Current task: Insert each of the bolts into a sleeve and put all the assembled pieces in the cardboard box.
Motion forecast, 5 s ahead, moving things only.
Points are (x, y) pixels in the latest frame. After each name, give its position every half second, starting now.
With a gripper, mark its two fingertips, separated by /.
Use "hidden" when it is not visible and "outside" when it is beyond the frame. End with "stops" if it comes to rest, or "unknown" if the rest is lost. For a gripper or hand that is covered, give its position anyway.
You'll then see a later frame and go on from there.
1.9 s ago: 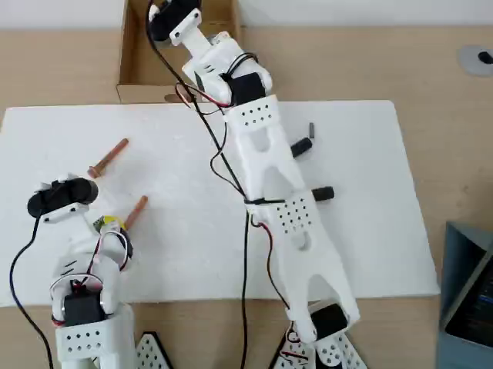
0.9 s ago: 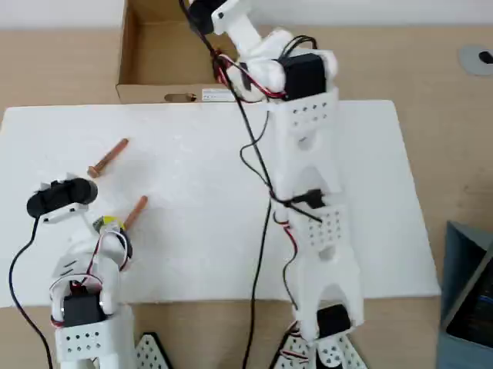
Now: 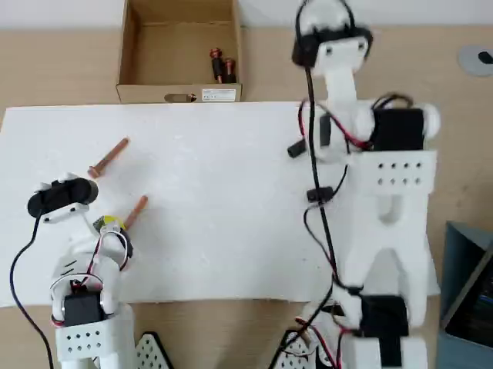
black sleeve: (320, 194) (320, 194) (320, 194) (320, 194) (320, 194) (320, 194) (320, 194) (320, 194) (322, 174) hidden hidden
right gripper: (317, 141)/(343, 139) (306, 173)/(337, 172) (300, 191)/(333, 193) (304, 189)/(333, 195) (307, 187)/(334, 197) (310, 187)/(333, 198) (312, 188)/(331, 197) (314, 190)/(328, 195) (317, 172)/(331, 177) (328, 154)/(344, 157) (334, 170)/(350, 173)

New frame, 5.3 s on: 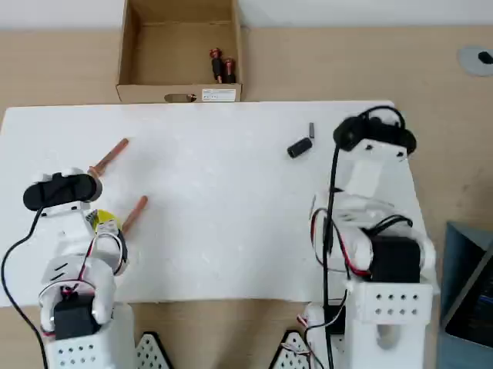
copper bolt: (108, 158) (108, 158) (108, 158) (108, 158) (108, 158) (108, 158) (108, 158) (111, 159) (96, 141) (71, 140) (56, 161)
left gripper: (92, 212)/(98, 210) (80, 188)/(87, 188) (72, 161)/(82, 162) (78, 156)/(93, 161) (83, 150)/(104, 159) (86, 155)/(102, 167) (92, 161)/(107, 175) (101, 162)/(109, 169) (93, 148)/(103, 150) (76, 145)/(83, 141) (67, 159)/(71, 159)
right gripper: (334, 194)/(350, 197) (333, 198)/(350, 201) (333, 204)/(350, 206) (332, 209)/(349, 211) (331, 214)/(348, 215) stops

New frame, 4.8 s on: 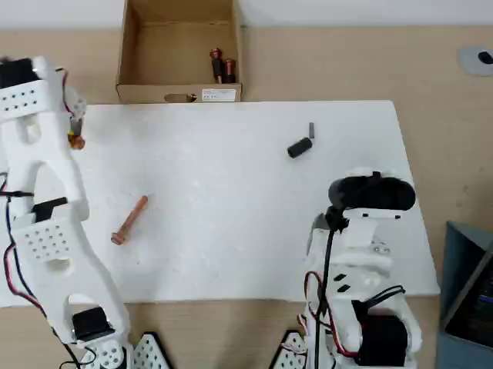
copper bolt: (56, 140) (56, 182) (58, 184) (63, 188) (65, 190) stops
left gripper: (66, 144)/(70, 135) (68, 174)/(73, 183) (65, 172)/(71, 179) (51, 161)/(59, 156) (46, 152)/(57, 147) (54, 153)/(67, 160) (63, 168)/(76, 181) (68, 177)/(79, 189) (72, 179)/(81, 190) stops

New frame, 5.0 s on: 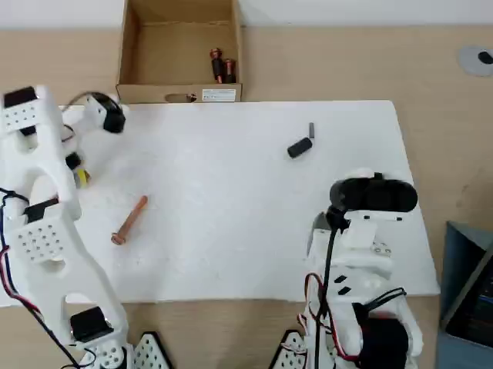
copper bolt: (69, 188) (81, 185) (94, 182) hidden hidden (114, 205) (163, 199) (168, 194) (181, 199) (189, 200) (194, 205)
left gripper: (74, 179)/(81, 187) (82, 177)/(92, 182) (91, 176)/(103, 177) (95, 179)/(107, 179) (98, 184)/(109, 183) (97, 194)/(109, 187) (146, 190)/(159, 182) (149, 185)/(165, 177) (160, 188)/(177, 181) (169, 188)/(185, 181) (174, 192)/(190, 185)
right gripper: (332, 215)/(349, 216) (327, 215)/(344, 214) (322, 214)/(338, 213) (295, 216)/(311, 211) (264, 218)/(279, 209) (250, 228)/(263, 218) (232, 238)/(243, 226) (229, 241)/(240, 229) (224, 247)/(235, 234) (219, 251)/(230, 238) (218, 251)/(229, 238)

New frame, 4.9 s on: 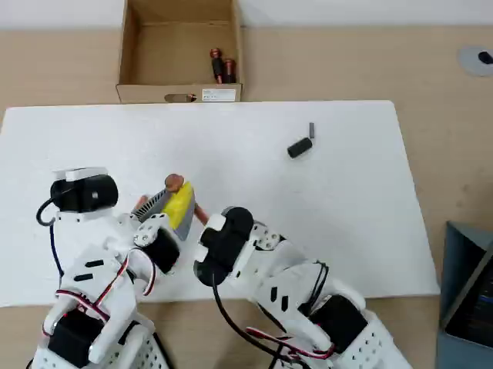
copper bolt: (192, 203) (200, 213) (213, 238) hidden hidden hidden hidden hidden hidden hidden hidden
left gripper: (172, 190)/(188, 183) (181, 200)/(198, 194) (193, 226)/(206, 227) (191, 217)/(210, 219) (186, 211)/(211, 213) (163, 209)/(179, 210) (96, 207)/(102, 206) (88, 224)/(93, 222) (90, 228)/(96, 226) stops
right gripper: (218, 251)/(229, 238) (217, 251)/(228, 238) (217, 252)/(228, 239) (218, 252)/(228, 239) (218, 251)/(229, 238) (219, 250)/(230, 237) (253, 227)/(266, 216) (267, 179)/(282, 170) (244, 123)/(258, 114) (214, 83)/(228, 75) (206, 83)/(220, 75)

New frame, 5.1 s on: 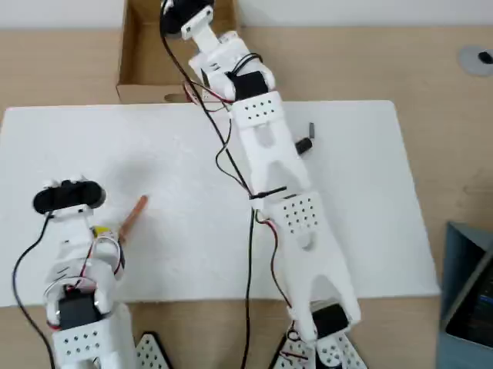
left gripper: (91, 228)/(96, 227) (91, 228)/(96, 227) (91, 228)/(96, 227) (91, 228)/(96, 227) (98, 229)/(103, 228) (104, 229)/(111, 228) (91, 223)/(97, 222) (83, 220)/(89, 218) stops
right gripper: (205, 83)/(220, 75) (201, 80)/(224, 68) (226, 78)/(250, 67) (251, 76)/(275, 67) (270, 98)/(297, 97) (280, 119)/(310, 126) (284, 127)/(311, 140) (286, 133)/(312, 148) (289, 135)/(312, 151) (294, 139)/(311, 155) (299, 144)/(310, 156)

